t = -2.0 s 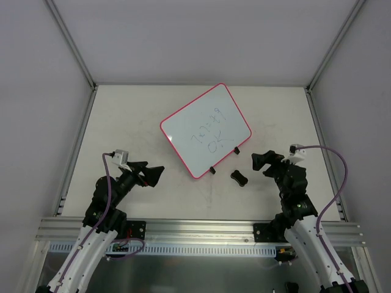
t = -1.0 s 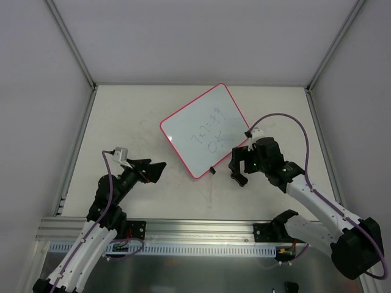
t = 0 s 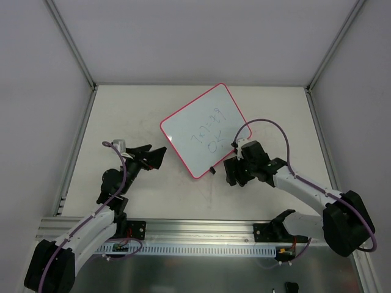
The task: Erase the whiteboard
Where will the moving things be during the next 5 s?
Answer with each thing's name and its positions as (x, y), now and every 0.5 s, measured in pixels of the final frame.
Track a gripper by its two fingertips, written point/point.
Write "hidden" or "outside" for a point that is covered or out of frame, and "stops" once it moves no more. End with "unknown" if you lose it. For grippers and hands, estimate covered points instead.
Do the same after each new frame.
black bone-shaped eraser: (239, 178) (239, 178) (237, 179) (236, 180) (233, 171) (225, 150) (219, 138) (214, 136) (213, 136) (211, 137) (205, 142)
robot's left gripper: (151, 144)/(165, 147) (150, 144)/(164, 147) (149, 143)/(163, 147) (149, 144)/(164, 147) (153, 145)/(167, 148) (165, 146)/(177, 148) (175, 150)/(184, 149) (179, 148)/(182, 148) (181, 147)/(183, 146) stops
robot's right gripper: (227, 180)/(244, 173) (226, 179)/(242, 175) (229, 180)/(241, 178) (233, 180)/(239, 179) (231, 171)/(236, 170) (222, 148)/(227, 147) (216, 138)/(221, 137) (211, 137)/(216, 135) (211, 137)/(215, 135) (209, 139)/(213, 136) (203, 144)/(207, 141)

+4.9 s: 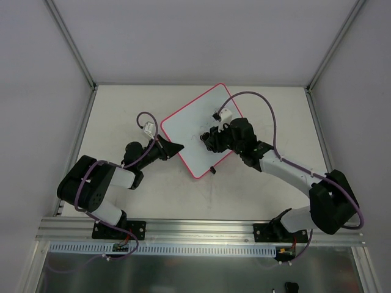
black bone-shaped eraser: (207, 140) (196, 148) (190, 145) (203, 133) (218, 123) (221, 123) (208, 133) (196, 142) (214, 137) (230, 137) (239, 137)
robot's right gripper: (205, 142)/(209, 139) (194, 150)/(197, 147) (188, 145)/(192, 142) (191, 140)/(195, 137) (220, 119)/(224, 118) (226, 118)/(231, 117) (202, 133)/(206, 130) (193, 142)/(197, 140) (215, 134)/(220, 133) (227, 132)/(231, 133) (238, 137)/(242, 139)

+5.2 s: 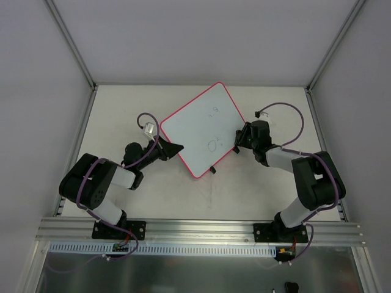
black bone-shaped eraser: (239, 138) (221, 137) (202, 142) (204, 142) (215, 145) (224, 145) (225, 149) (215, 153) (209, 153) (209, 145) (208, 124)
robot's right gripper: (236, 136)/(240, 138) (217, 137)/(221, 136) (197, 142)/(202, 141) (199, 143)/(204, 142) (214, 145)/(218, 145) (223, 144)/(227, 146) (222, 148)/(227, 149) (209, 154)/(214, 153) (205, 153)/(210, 153) (207, 144)/(212, 143) (206, 118)/(210, 118)

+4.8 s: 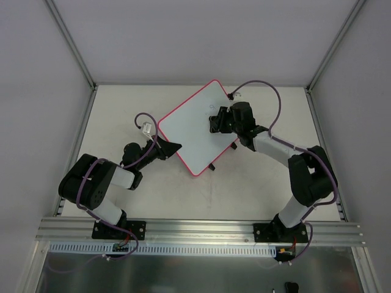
black bone-shaped eraser: (214, 125) (198, 122) (200, 116) (209, 114) (218, 112) (205, 120) (205, 139) (232, 157) (243, 166) (240, 170) (239, 170)
robot's right gripper: (211, 123)/(215, 123) (197, 121)/(201, 120) (199, 115)/(203, 114) (218, 109)/(222, 109) (218, 110)/(222, 110) (201, 121)/(205, 120) (199, 139)/(203, 138) (228, 155)/(232, 154) (241, 164)/(246, 164) (235, 168)/(249, 168) (235, 165)/(249, 165)

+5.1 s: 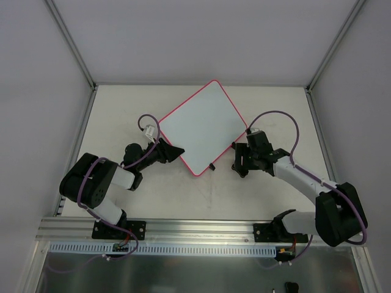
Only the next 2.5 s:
robot's left gripper: (179, 149)/(184, 150) (175, 151)/(185, 152) (166, 149)/(176, 154) (144, 151)/(158, 155) (143, 162)/(158, 162) (141, 162)/(157, 162)
robot's right gripper: (235, 164)/(250, 165) (234, 162)/(251, 161) (235, 159)/(254, 157) stops

